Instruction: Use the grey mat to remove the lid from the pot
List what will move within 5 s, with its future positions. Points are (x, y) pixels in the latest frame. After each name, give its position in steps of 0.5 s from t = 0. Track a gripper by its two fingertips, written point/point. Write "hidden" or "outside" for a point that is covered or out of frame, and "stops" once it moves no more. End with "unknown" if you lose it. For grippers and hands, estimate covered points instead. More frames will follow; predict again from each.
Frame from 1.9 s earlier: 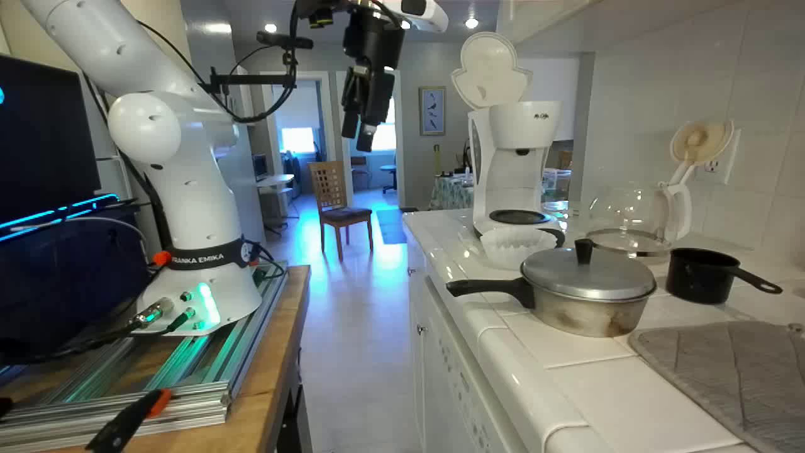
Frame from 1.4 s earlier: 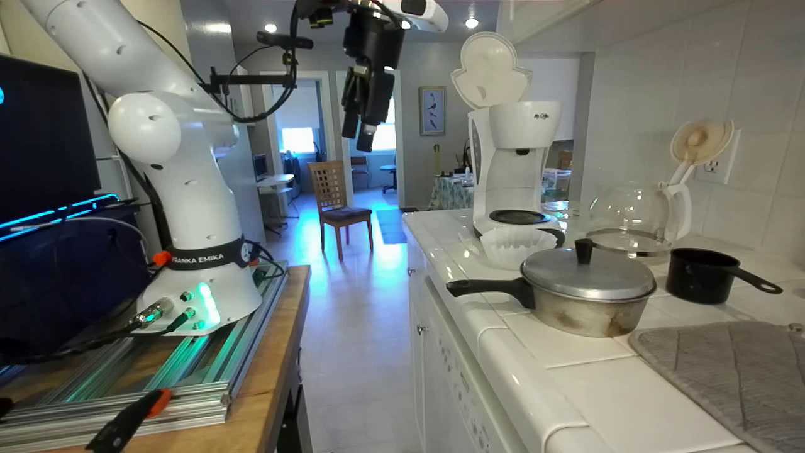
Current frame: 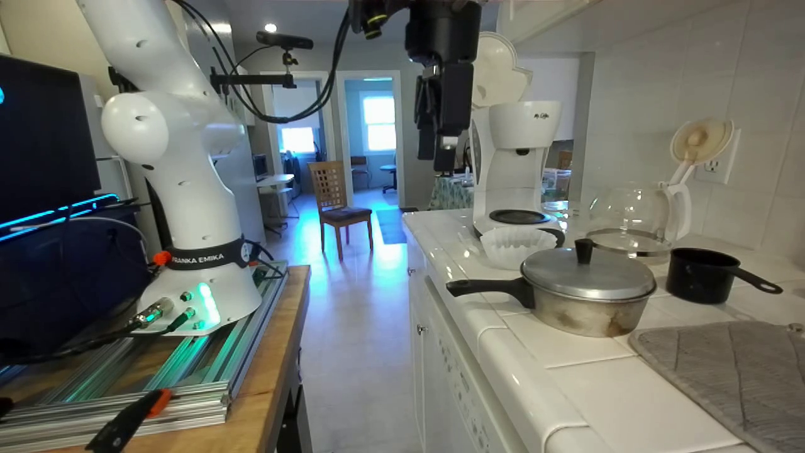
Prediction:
gripper: (442, 171)/(426, 161) (471, 175)/(464, 164) (547, 195)/(527, 182) (620, 234)/(588, 208) (683, 281)/(636, 241) (692, 285)/(642, 243) (742, 313)/(675, 264) (790, 349)/(706, 289) outside/(735, 313) outside/(740, 328) outside/(744, 324)

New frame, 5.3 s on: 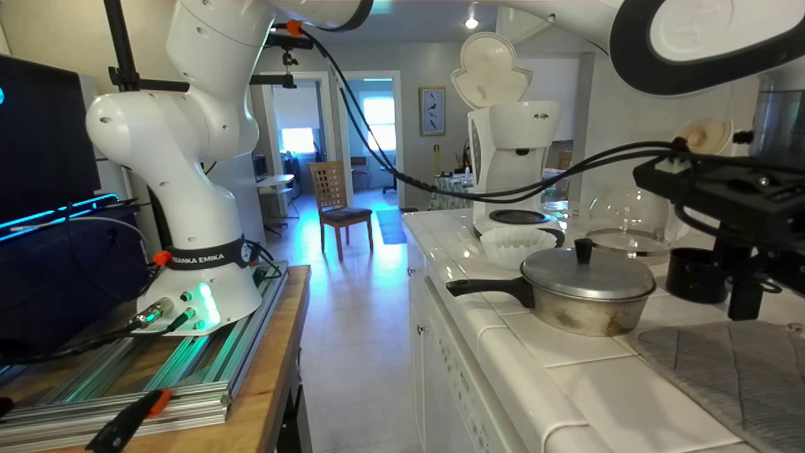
gripper: outside/(744, 324) outside/(744, 324) outside/(742, 323) outside/(735, 330) outside/(744, 341) outside/(730, 340) outside/(742, 359) (803, 397)/(776, 379) outside/(783, 379) outside/(775, 373) (795, 386)/(794, 385)

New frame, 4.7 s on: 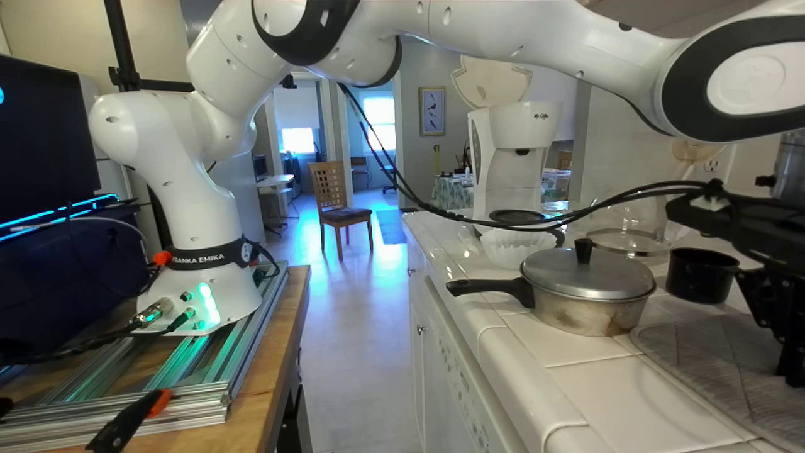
grey quilted mat: (762, 371) (763, 370) (769, 363) (776, 335) (780, 305) (774, 279) (762, 267) (747, 250) (735, 218) (726, 194) (714, 184)
gripper: (796, 386)/(791, 382) (800, 385)/(799, 385) outside outside outside outside outside (789, 240)/(788, 240) (771, 210)/(770, 210) (750, 185)/(749, 185) (725, 174)/(725, 174)

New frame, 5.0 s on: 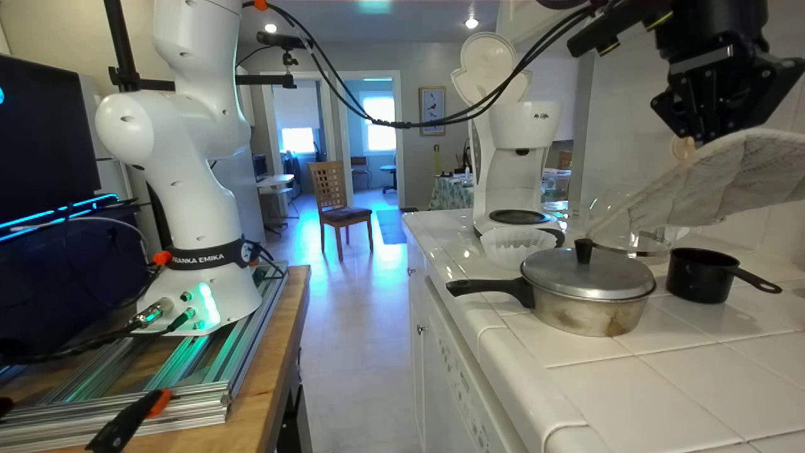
grey quilted mat: (714, 184) (696, 186) (663, 198) (633, 211) (620, 215) (619, 221) (627, 229) (628, 233) (626, 237) stops
gripper: (725, 174)/(725, 174) (696, 178)/(695, 178) (653, 192)/(652, 192) (628, 206)/(627, 205) (617, 210)/(617, 210) (614, 217)/(614, 216) (625, 225)/(624, 225) (627, 227)/(627, 227) (625, 232)/(625, 232) stops

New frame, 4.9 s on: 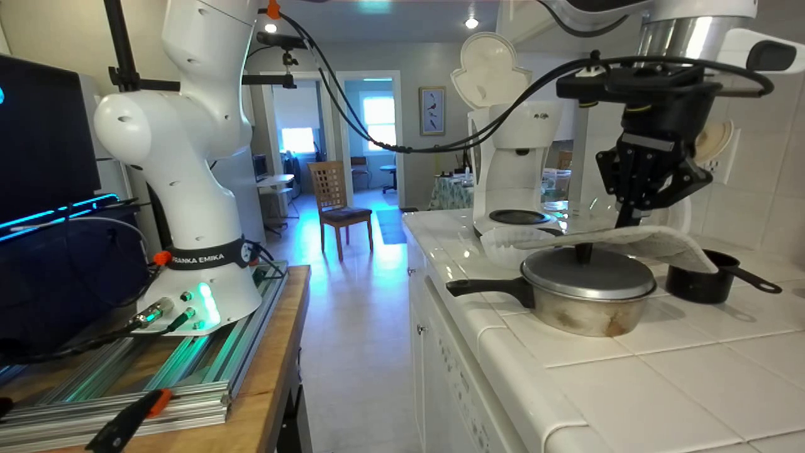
grey quilted mat: (624, 240) (615, 250) (609, 255) (608, 254) (608, 254) (608, 254) (608, 254) (608, 258) stops
gripper: (625, 235)/(624, 234) (625, 237)/(619, 234) (643, 242)/(605, 225) (646, 239)/(590, 215) (634, 240)/(578, 218) (629, 246)/(575, 222) (623, 250)/(570, 226) (617, 256)/(564, 232) (610, 262)/(565, 240) (595, 262)/(576, 253) (594, 261)/(577, 253)

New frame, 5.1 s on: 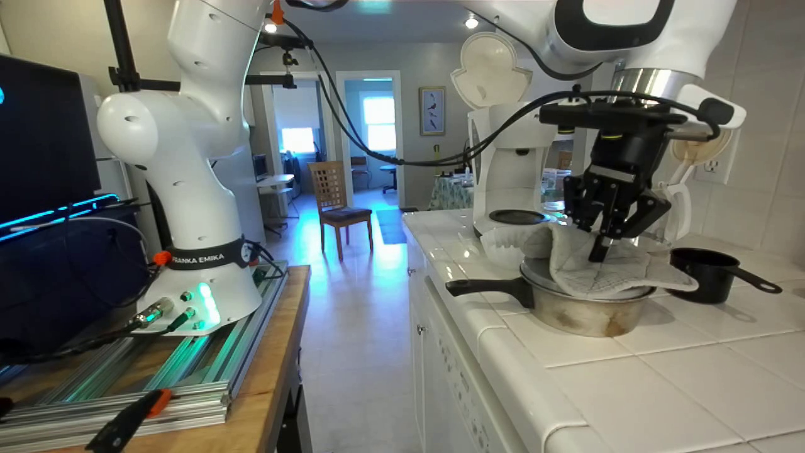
grey quilted mat: (604, 260) (612, 253) (631, 243) (652, 235) (677, 245) (698, 268) (713, 303) (728, 339) (738, 363) (740, 372) (740, 377)
metal pot lid with black knob: (587, 269) (594, 268) (614, 261) (634, 255) (658, 267) (680, 290) (696, 321) (711, 353) (721, 375) (721, 383) (718, 388)
gripper: (594, 261)/(577, 253) (601, 254)/(584, 246) (616, 239)/(597, 232) (640, 234)/(618, 227) (663, 240)/(638, 232) (684, 262)/(656, 251) (720, 299)/(687, 284) (735, 333)/(701, 316) (729, 353)/(697, 334) (730, 361)/(698, 341) (728, 367)/(696, 347)

